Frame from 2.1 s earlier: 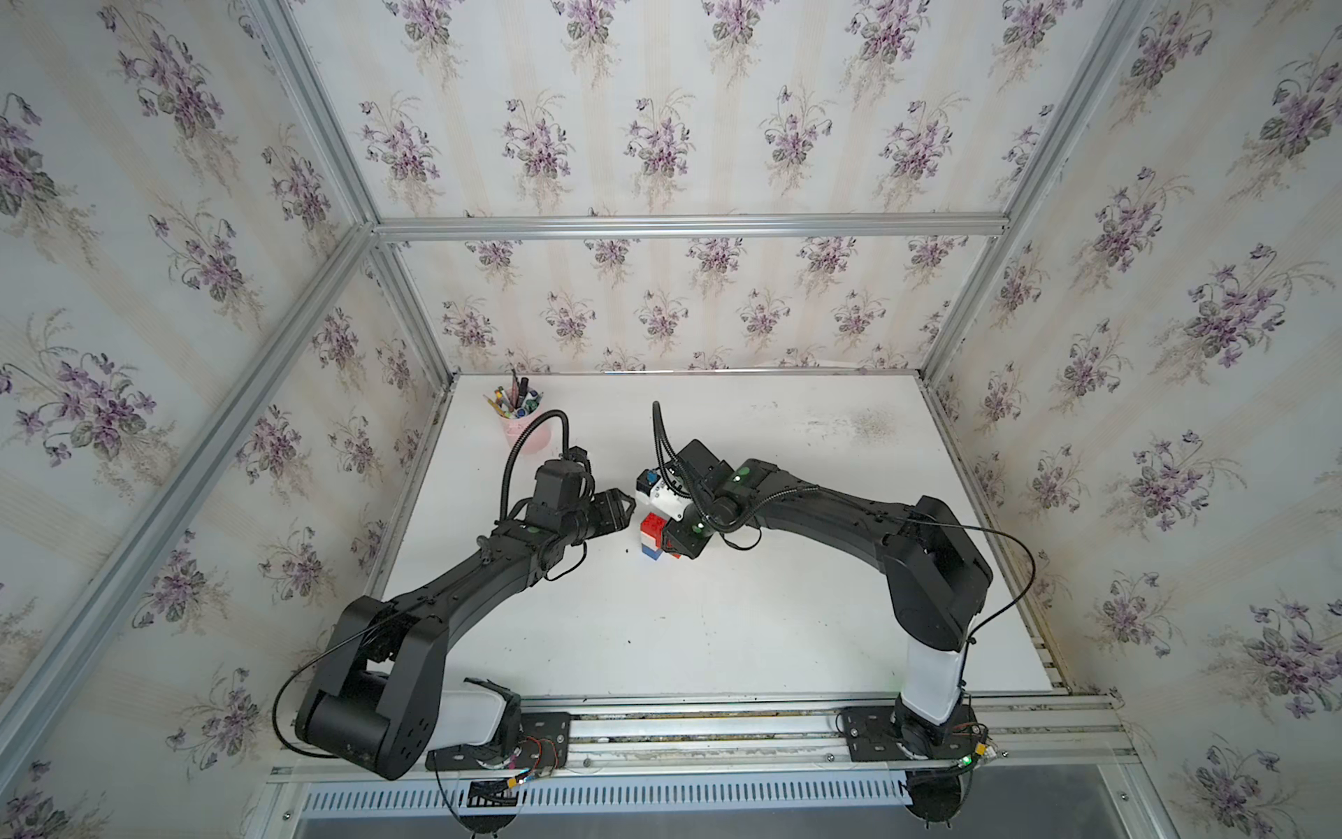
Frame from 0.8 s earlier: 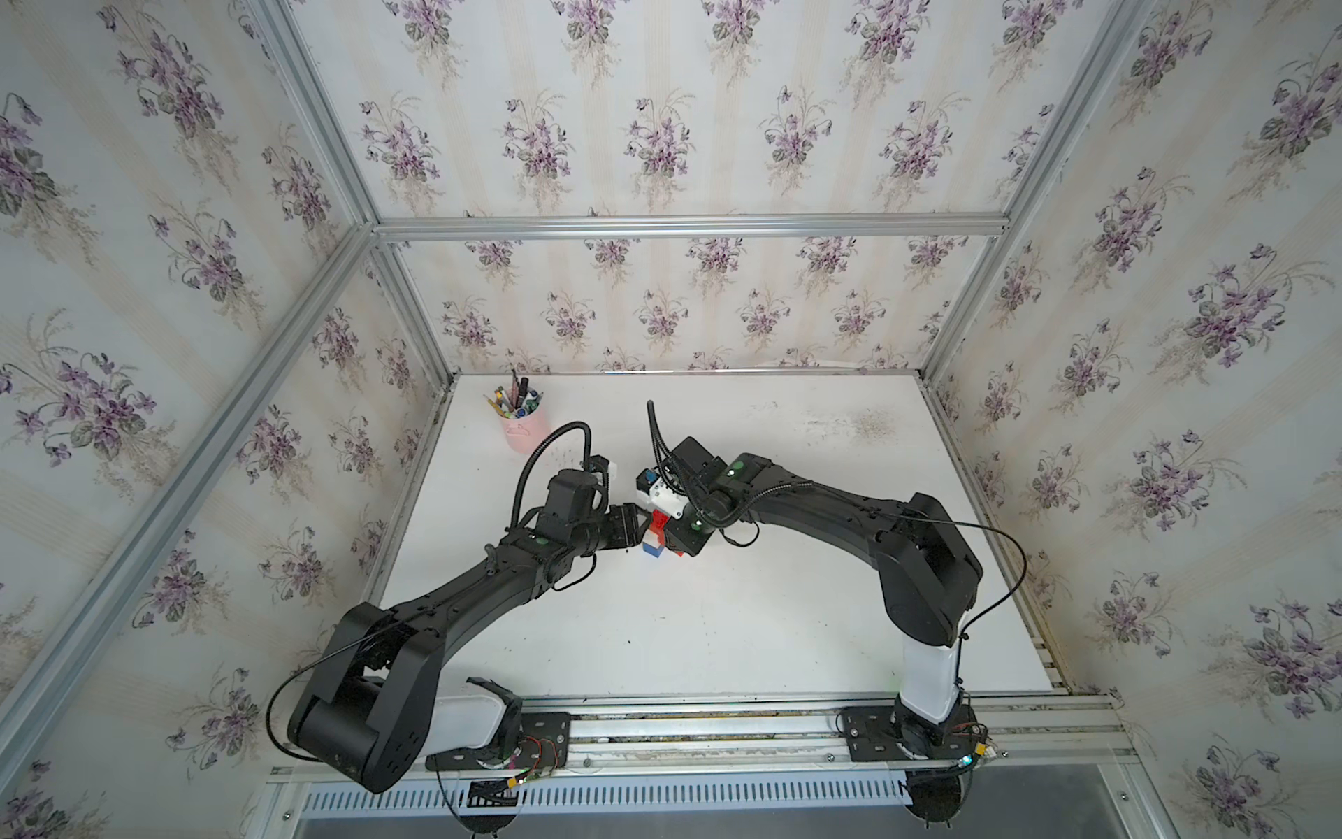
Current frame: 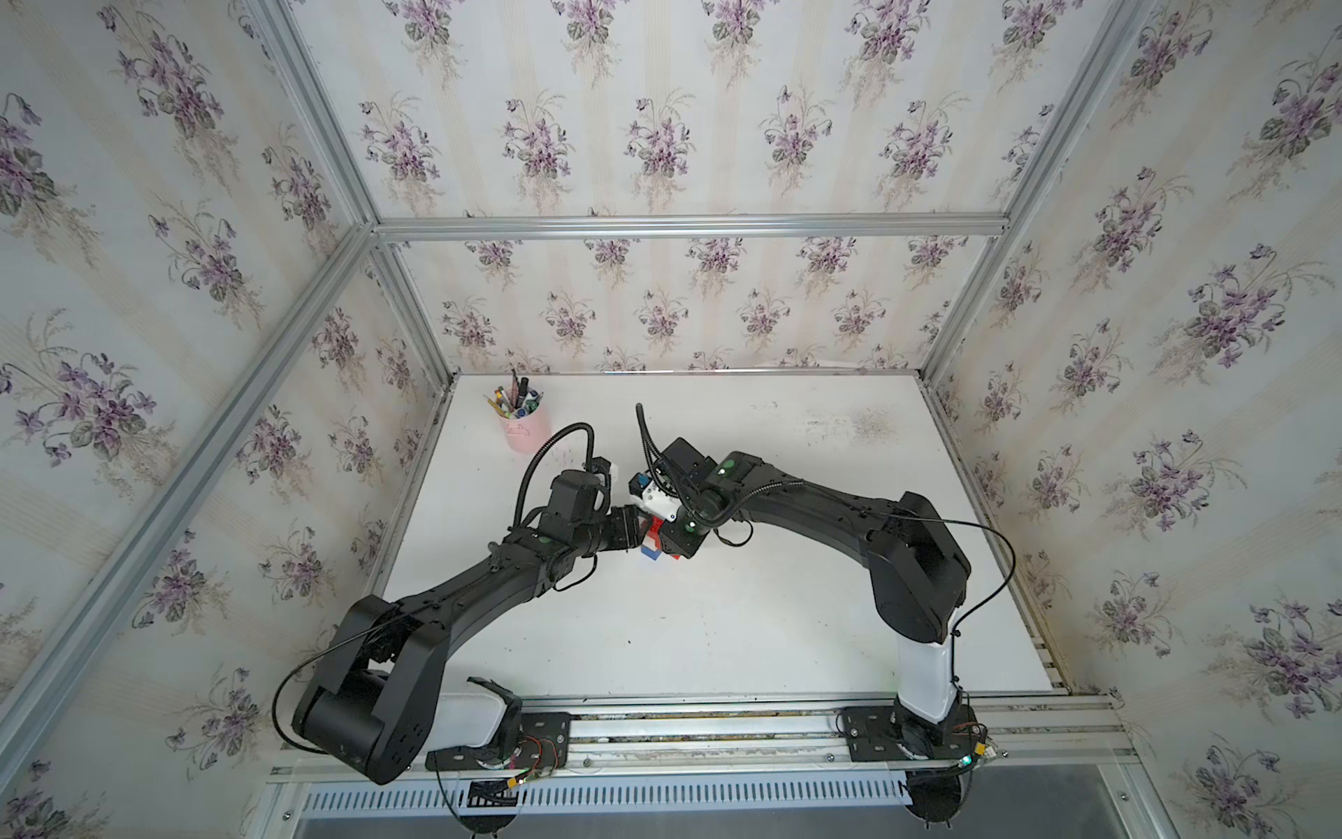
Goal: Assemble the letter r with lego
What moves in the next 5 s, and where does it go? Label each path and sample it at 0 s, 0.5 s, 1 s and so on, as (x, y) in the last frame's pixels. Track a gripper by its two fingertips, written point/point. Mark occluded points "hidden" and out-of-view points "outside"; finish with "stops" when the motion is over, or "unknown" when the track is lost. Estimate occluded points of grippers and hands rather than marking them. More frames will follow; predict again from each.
red and white lego assembly: (663, 535) (665, 535) (662, 534) (659, 532) (660, 531) (676, 531) (692, 531) (701, 526) (700, 512) stops
robot's left gripper: (626, 522)/(650, 520) (634, 519)/(652, 518) (643, 518)/(650, 517) (618, 521)/(652, 518) (591, 510)/(637, 504) (589, 517)/(635, 511) (586, 520)/(632, 513) (587, 521)/(633, 515) (588, 523)/(634, 516) (589, 512)/(635, 506) (572, 495)/(621, 489)
robot's right gripper: (666, 549)/(674, 536) (666, 548)/(675, 536) (665, 548)/(674, 536) (661, 550)/(670, 538) (661, 543)/(669, 532) (683, 530)/(692, 521) (703, 528)/(705, 527) (710, 542)/(710, 547) (720, 518)/(717, 535) (738, 512)/(747, 535) (757, 436)/(793, 424)

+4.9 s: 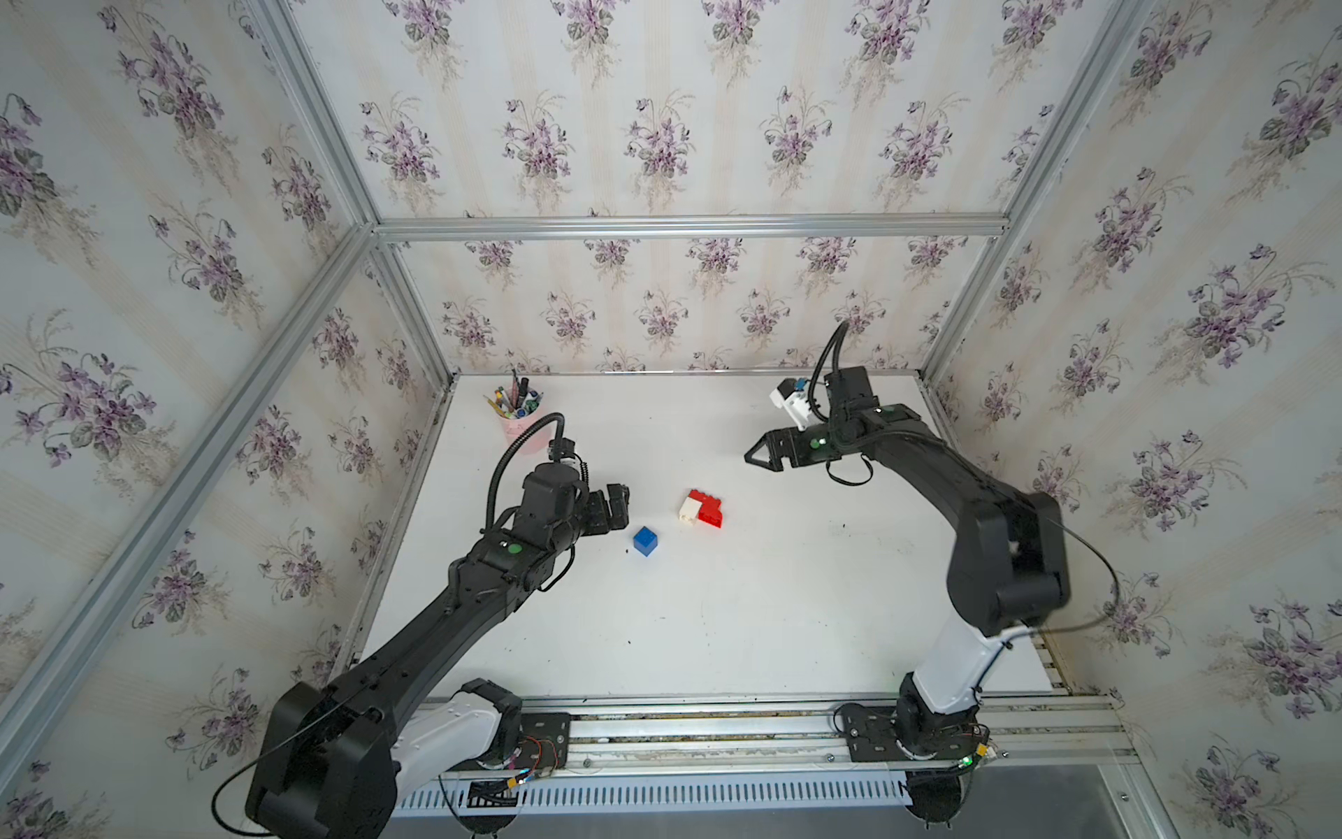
blue lego brick: (644, 541) (644, 541) (644, 541) (644, 541) (644, 541) (648, 537) (658, 526) (658, 526) (660, 525) (664, 523) (670, 517)
robot's left gripper: (578, 496)/(627, 491) (573, 502)/(609, 499) (603, 566)/(606, 566) (617, 567)/(620, 566) (617, 564)/(620, 563) (624, 554)/(628, 553) (610, 552)/(641, 549) (623, 539)/(659, 556) (641, 529)/(675, 546) (649, 528)/(670, 537) (659, 524)/(673, 531)
robot's right gripper: (748, 458)/(779, 453) (794, 423)/(832, 418) (732, 417)/(733, 416) (648, 532)/(649, 531) (647, 536)/(648, 535) (646, 531)/(647, 530) (660, 502)/(661, 501) (685, 472)/(686, 471) (697, 469)/(698, 468) stops

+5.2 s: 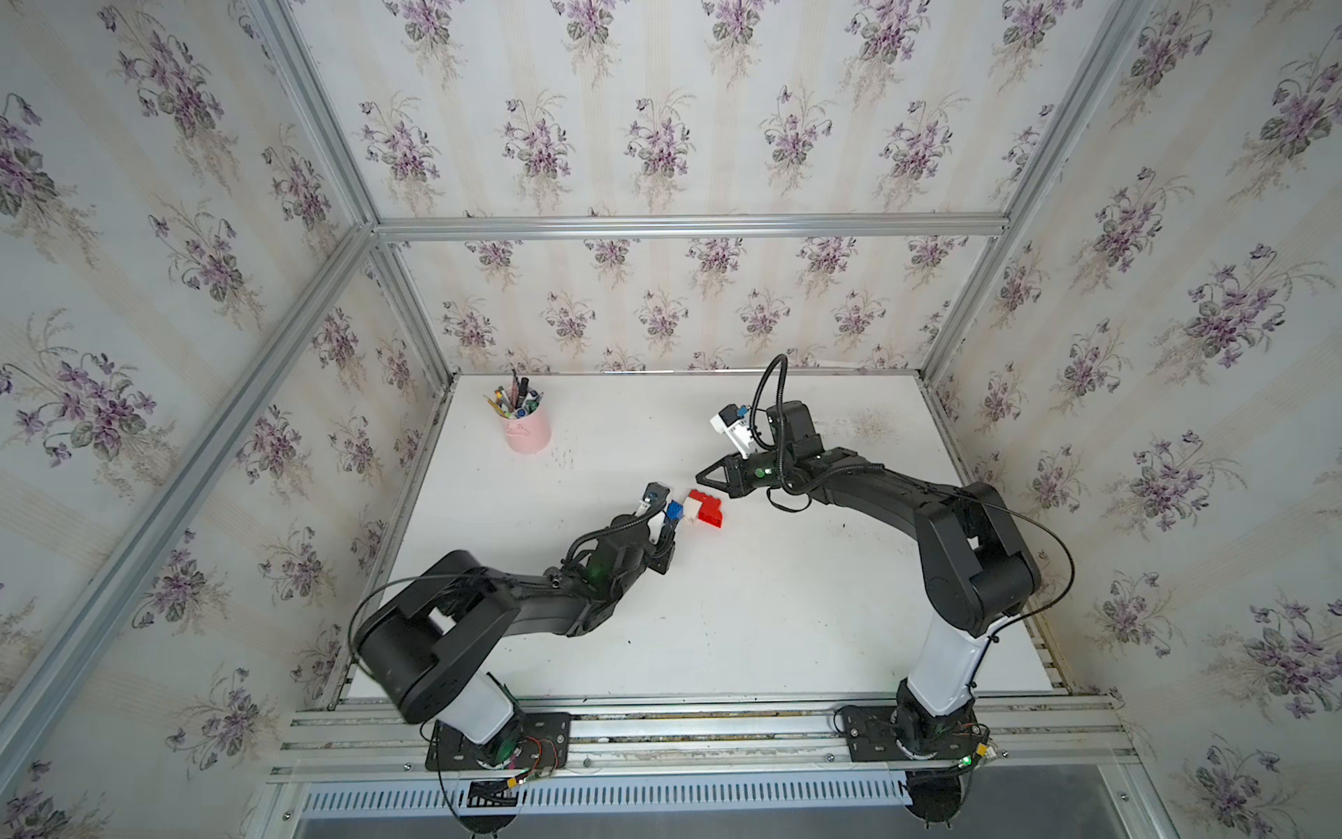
blue lego brick: (673, 512) (671, 537) (672, 569) (669, 565) (665, 554) stops
robot's left gripper: (662, 513)/(676, 520) (659, 535)/(673, 543) (661, 570)/(675, 577) (659, 548)/(678, 557) (619, 515)/(659, 529) (628, 548)/(628, 548) (659, 575)/(659, 575) stops
robot's right gripper: (698, 478)/(699, 478) (718, 474)/(719, 474) (721, 479)/(722, 479) (721, 473)/(722, 472) (719, 479)/(719, 478) (713, 472)/(714, 472) (705, 483)/(706, 483) (699, 486)/(700, 486) (695, 497)/(695, 497) (695, 500)/(696, 500) (704, 505)/(705, 505)

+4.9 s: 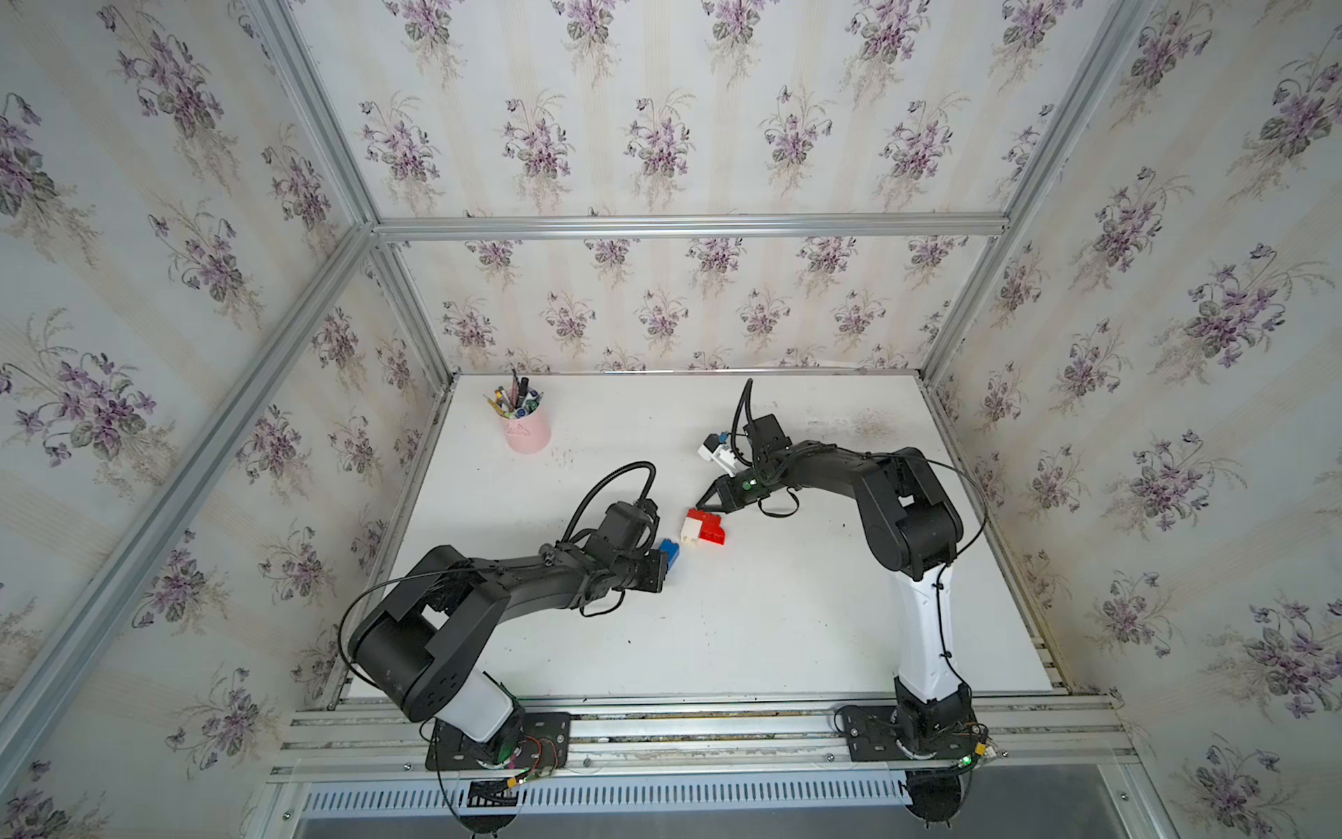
robot's left gripper: (666, 571)/(666, 571) (668, 571)/(668, 571) (670, 572)/(670, 572) (662, 560)/(662, 560) (655, 540)/(655, 540) (663, 544)/(663, 544) (668, 545)/(668, 545) (656, 538)/(656, 538) (640, 588)/(641, 588) (660, 580)/(660, 580) (668, 573)/(668, 573)

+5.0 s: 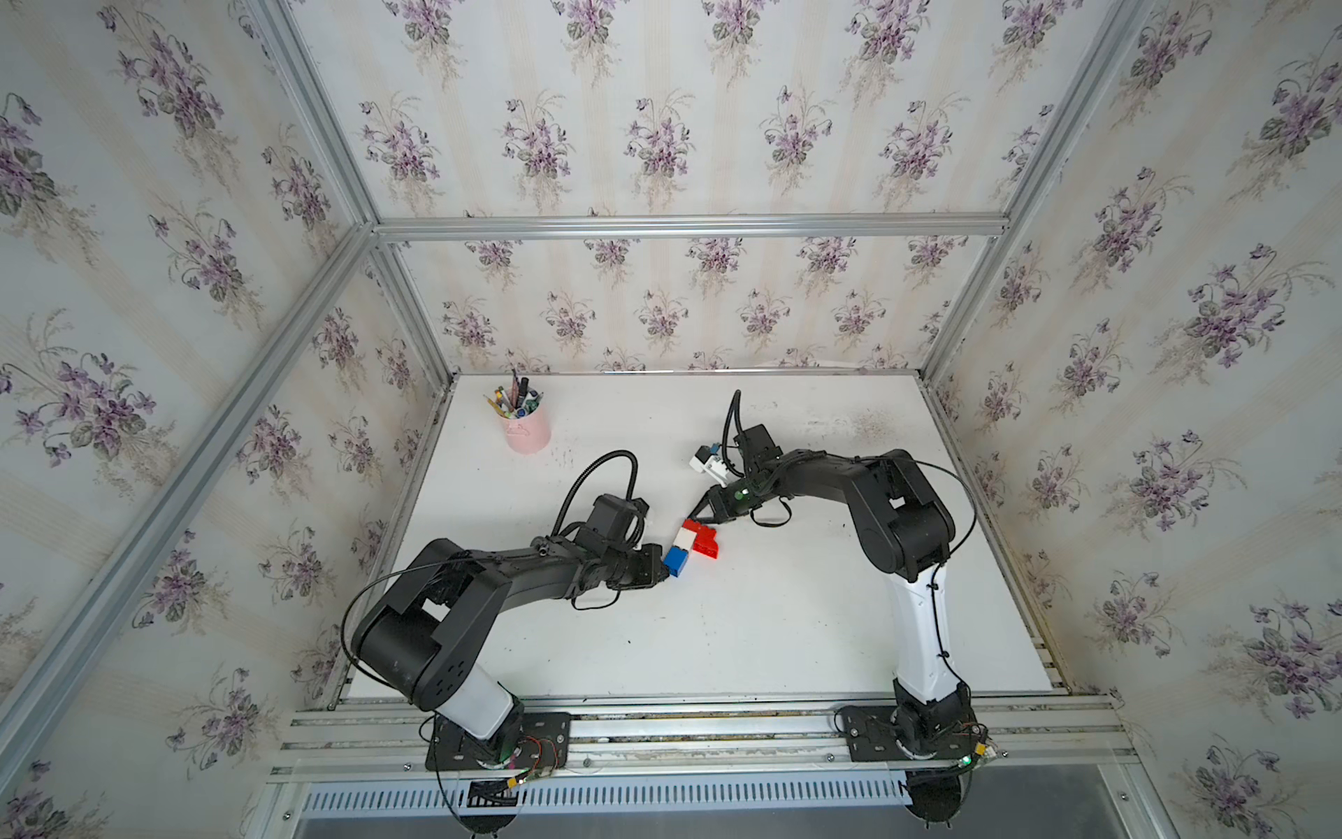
blue lego brick: (675, 560) (677, 562) (681, 562) (684, 561) (687, 560) (695, 560) (698, 560) (698, 560) (700, 558) stops
red and white lego assembly: (698, 539) (700, 539) (705, 543) (715, 557) (721, 562) (728, 561) (732, 560) (732, 560) (732, 554) stops
robot's left gripper: (668, 573)/(668, 573) (671, 577)/(671, 577) (673, 577)/(674, 577) (675, 570)/(676, 570) (673, 562)/(673, 562) (657, 566)/(679, 565) (672, 565)/(677, 565) (686, 566)/(686, 566) (694, 569)/(694, 569) (678, 560)/(695, 560) (649, 537)/(677, 539)
robot's right gripper: (689, 521)/(690, 521) (685, 524)/(686, 524) (693, 526)/(693, 526) (690, 532)/(691, 532) (735, 500)/(735, 501) (749, 528)/(749, 528) (748, 540)/(749, 540) (741, 545)/(741, 545) (736, 539)/(736, 539) (741, 530)/(745, 530) (768, 494)/(778, 494)

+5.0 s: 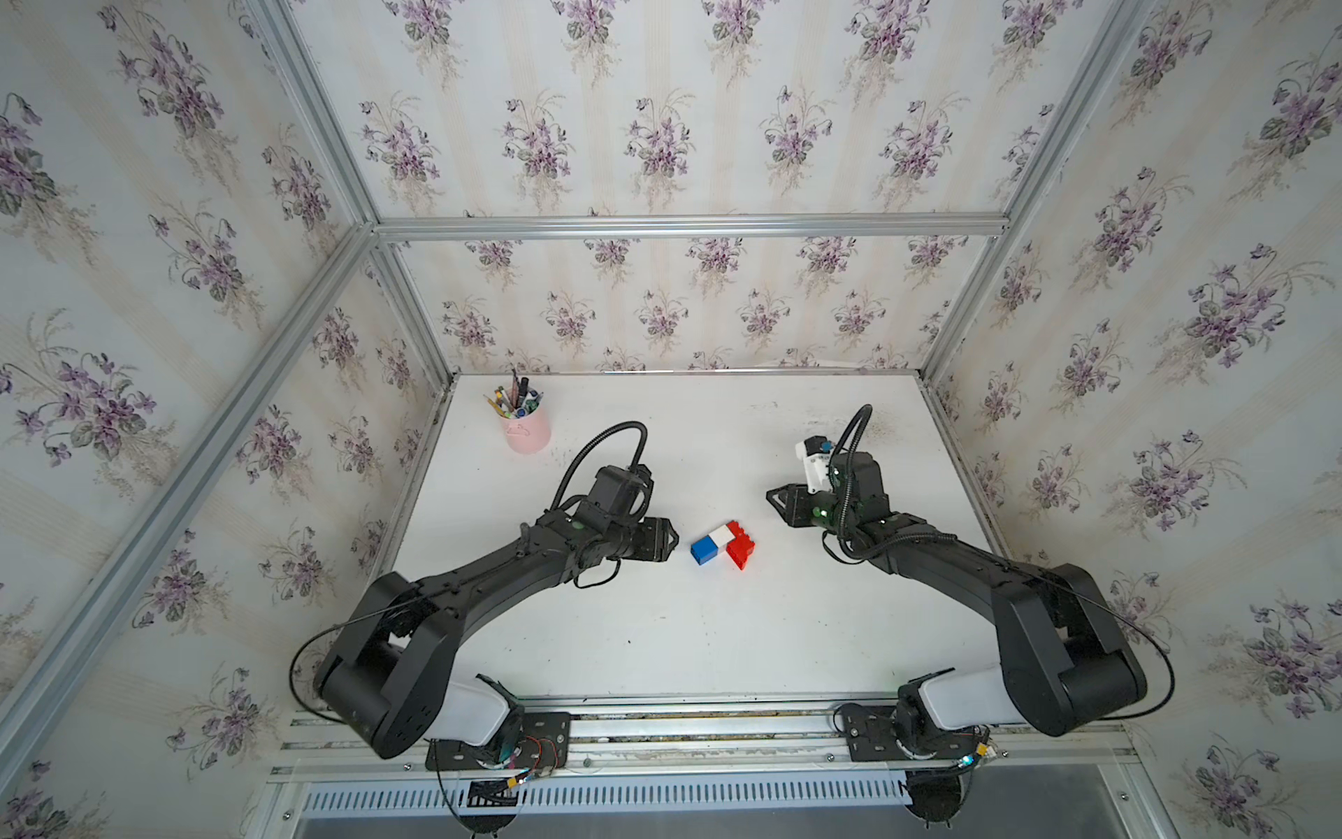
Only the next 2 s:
robot's left gripper: (648, 537)/(677, 539) (515, 486)/(571, 480) (503, 488)/(554, 485) (515, 486)/(563, 486) (517, 485)/(565, 486)
robot's right gripper: (768, 494)/(778, 494) (849, 480)/(894, 486) (865, 491)/(920, 505) (856, 475)/(908, 484) (851, 476)/(903, 483)

